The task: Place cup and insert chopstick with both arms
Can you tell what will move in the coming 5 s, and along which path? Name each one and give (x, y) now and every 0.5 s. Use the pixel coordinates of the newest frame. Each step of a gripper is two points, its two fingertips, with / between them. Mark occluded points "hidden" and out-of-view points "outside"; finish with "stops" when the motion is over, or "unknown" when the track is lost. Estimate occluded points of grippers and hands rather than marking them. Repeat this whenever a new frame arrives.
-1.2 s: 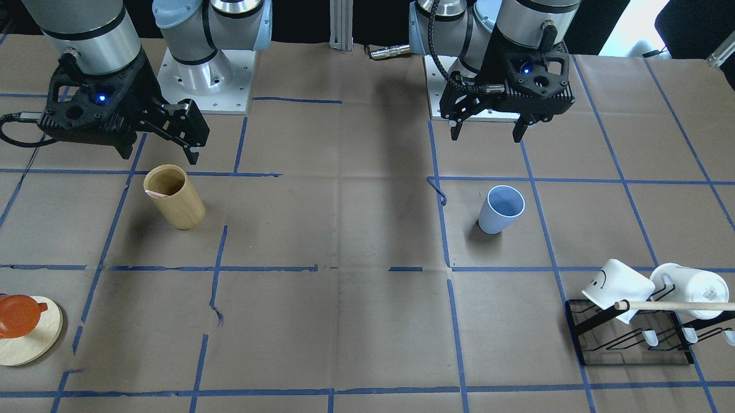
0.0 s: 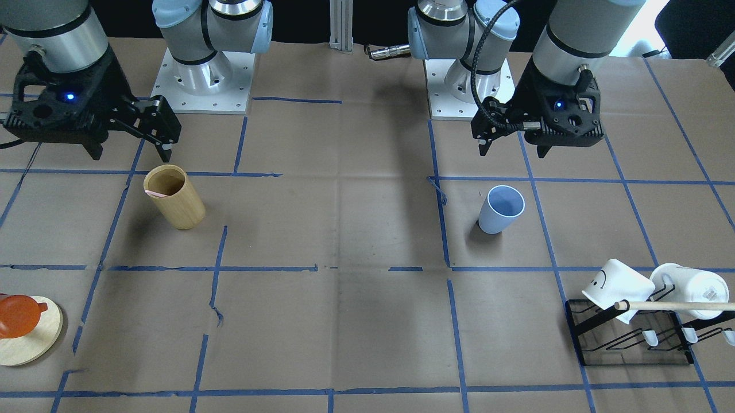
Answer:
light blue cup: (501, 210) (501, 210) (495, 213) (489, 216) (473, 220) (420, 231) (366, 243) (335, 249) stops
pink chopstick: (163, 200) (163, 200) (163, 200) (163, 200) (161, 197) (148, 183) (136, 170) (147, 173) (192, 201) (236, 228) hidden
robot's left gripper: (533, 154)/(481, 152) (522, 185)/(479, 184) (496, 203)/(463, 201) (484, 210)/(479, 210) (458, 215)/(456, 215) (362, 232)/(360, 233) (328, 245)/(325, 246) (347, 236)/(318, 242) (442, 180)/(390, 182) (506, 140)/(451, 139) (514, 138)/(459, 137)
robot's right gripper: (165, 158)/(102, 155) (137, 164)/(76, 165) (166, 184)/(112, 185) (176, 190)/(125, 191) (170, 195)/(131, 196) (147, 196)/(143, 196) (116, 177)/(111, 177) (103, 163)/(99, 163) (130, 178)/(125, 178) (179, 235)/(174, 234) (289, 271)/(285, 270)

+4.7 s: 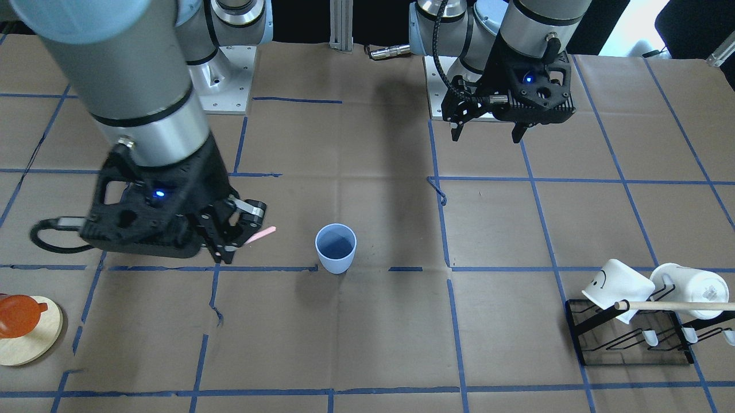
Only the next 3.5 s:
pink chopstick: (252, 237) hidden hidden hidden hidden (327, 257) stops
robot's right gripper: (223, 254)/(218, 253) (309, 275)/(305, 274) (318, 277)/(314, 276) (319, 275)/(315, 274) (335, 279)/(292, 273) (252, 224)/(187, 217) (183, 170)/(121, 163) (180, 163)/(118, 156)

